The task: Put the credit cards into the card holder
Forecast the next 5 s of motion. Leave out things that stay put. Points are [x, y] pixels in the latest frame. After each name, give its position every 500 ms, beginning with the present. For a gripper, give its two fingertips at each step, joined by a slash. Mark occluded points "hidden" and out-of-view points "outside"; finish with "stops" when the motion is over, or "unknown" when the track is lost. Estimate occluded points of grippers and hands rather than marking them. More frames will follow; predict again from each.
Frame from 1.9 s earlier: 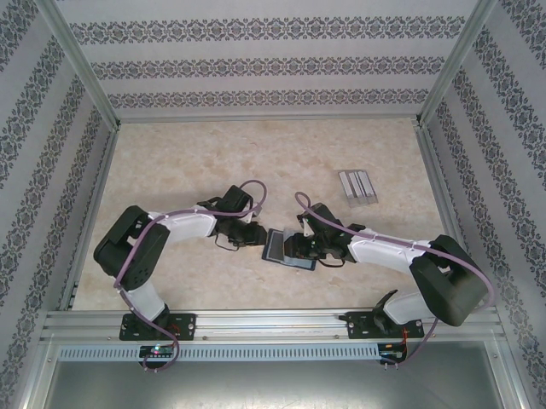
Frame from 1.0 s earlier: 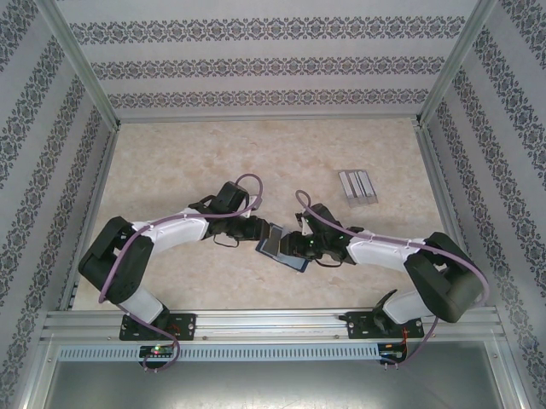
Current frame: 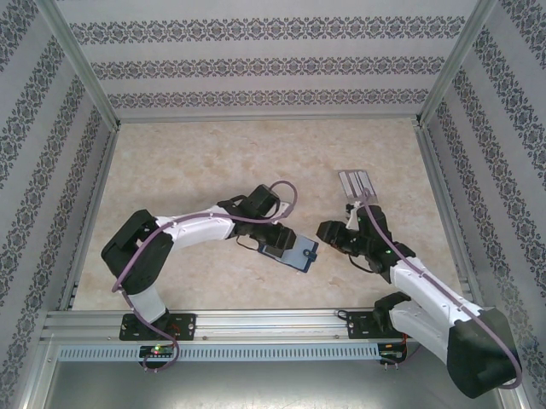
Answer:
robot's left gripper: [281, 241]/[293, 245] [284, 241]/[299, 255] [287, 246]/[300, 261] [287, 241]/[295, 252] [281, 231]/[290, 241] [288, 243]/[296, 254] [290, 247]/[296, 256] [293, 248]/[300, 259] [295, 251]/[296, 253] [290, 245]/[292, 248] [288, 241]/[294, 251]
robot's right gripper: [316, 231]/[324, 235] [324, 233]/[332, 238] [330, 231]/[338, 236] [332, 231]/[340, 236] [332, 232]/[340, 237] stops

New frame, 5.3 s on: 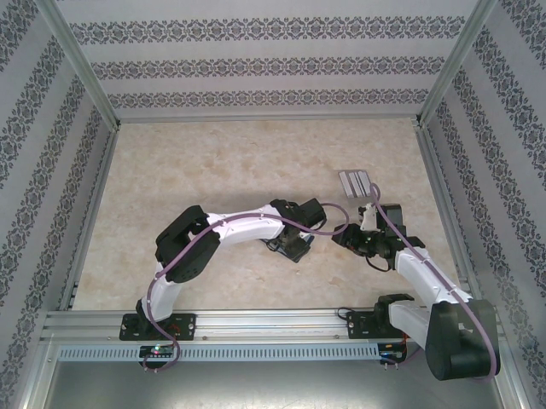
dark blue card holder: [287, 239] [286, 239] [286, 239] [285, 239] [285, 239] [289, 239] [293, 239] [295, 239] [297, 240] [299, 241] [302, 243]
robot's left gripper: [286, 240]/[296, 252] [288, 244]/[294, 251] [291, 247]/[291, 248] [288, 239]/[288, 239] [283, 239]/[294, 249] [289, 241]/[300, 253] [289, 242]/[300, 256] [293, 244]/[298, 251] [295, 245]/[296, 246] [295, 240]/[295, 240] [302, 244]/[304, 245]
robot's right gripper: [332, 236]/[341, 240] [331, 236]/[339, 241] [331, 236]/[339, 241] [331, 234]/[339, 239] [330, 232]/[338, 237] [330, 233]/[338, 238] [329, 233]/[337, 238] [329, 233]/[337, 238] [329, 234]/[337, 239] [326, 228]/[333, 235] [313, 223]/[319, 230]

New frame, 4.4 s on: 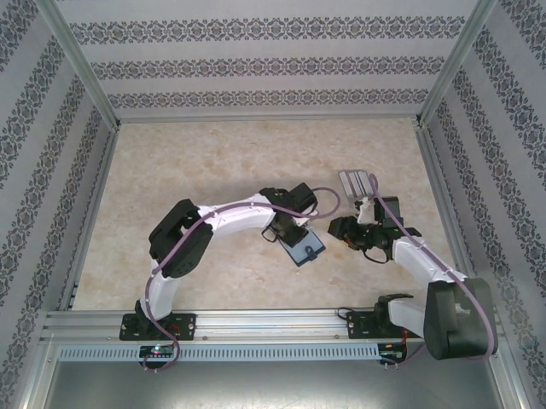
robot's left gripper: [293, 240]/[294, 240] [301, 244]/[302, 245] [304, 245]/[308, 246] [298, 239]/[307, 241] [301, 236]/[306, 237] [304, 237]/[304, 237] [292, 236]/[294, 236] [286, 232]/[292, 233] [269, 224]/[283, 227] [263, 227]/[279, 233] [268, 228]/[282, 233]
robot's right gripper: [327, 229]/[335, 235] [315, 223]/[321, 230] [313, 222]/[316, 226] [312, 224]/[313, 225] [309, 225]/[309, 226] [308, 223]/[311, 227] [318, 220]/[324, 225] [333, 208]/[342, 213] [346, 184]/[357, 186] [342, 181]/[355, 180] [349, 184]/[361, 182]

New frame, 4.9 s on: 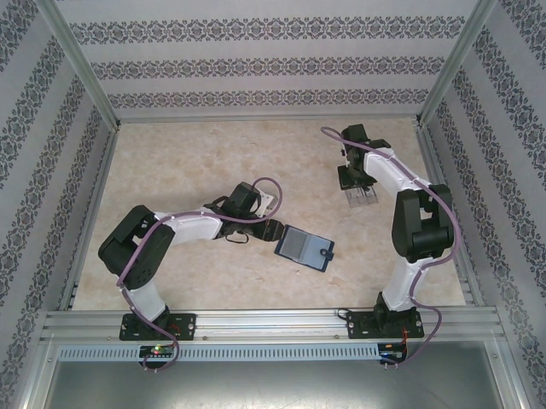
white credit card: [356, 186] hidden hidden hidden [328, 219] [313, 253] stops
robot's left gripper: [268, 226]/[282, 232] [267, 228]/[281, 234] [267, 228]/[281, 234] [267, 228]/[281, 233] [269, 228]/[280, 233] [276, 231]/[285, 234] stops
robot's right gripper: [348, 185]/[360, 183] [352, 183]/[363, 180] [355, 181]/[359, 180] [354, 177]/[354, 177] [331, 217]/[331, 217] [314, 251]/[315, 251] [317, 252]/[317, 252] [315, 250]/[315, 250] [318, 251]/[318, 251] [318, 252]/[318, 252] [315, 248]/[316, 249]

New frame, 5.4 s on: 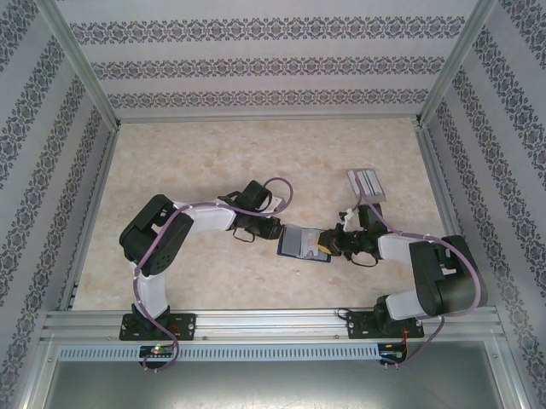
white credit card: [311, 245] [310, 242] [307, 241] [301, 243] [297, 244] [296, 244] [293, 243] stops
robot's right gripper: [314, 243]/[315, 244] [312, 240]/[313, 241] [311, 239]/[312, 240] [304, 241]/[306, 243] [297, 239]/[301, 243] [302, 243]/[305, 246] [294, 240]/[299, 243] [297, 240]/[303, 244] [292, 245]/[299, 248] [288, 243]/[295, 247] [300, 244]/[309, 247]

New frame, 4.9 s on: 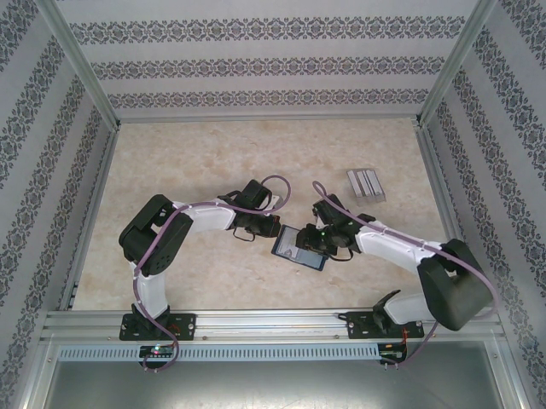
robot's left gripper: [278, 232]/[278, 233] [277, 232]/[278, 232] [277, 232]/[278, 232] [276, 231]/[276, 231] [275, 230]/[276, 230] [275, 230]/[276, 230] [275, 230]/[276, 230] [271, 229]/[274, 229] [250, 221]/[255, 220] stops
robot's right gripper: [298, 245]/[307, 248] [306, 254]/[317, 258] [292, 246]/[302, 249] [273, 233]/[281, 236] [298, 230]/[308, 235] [309, 254]/[320, 260] [307, 249]/[316, 253] [293, 235]/[301, 239] [282, 234]/[290, 238] [274, 230]/[283, 234] [280, 241]/[290, 245]

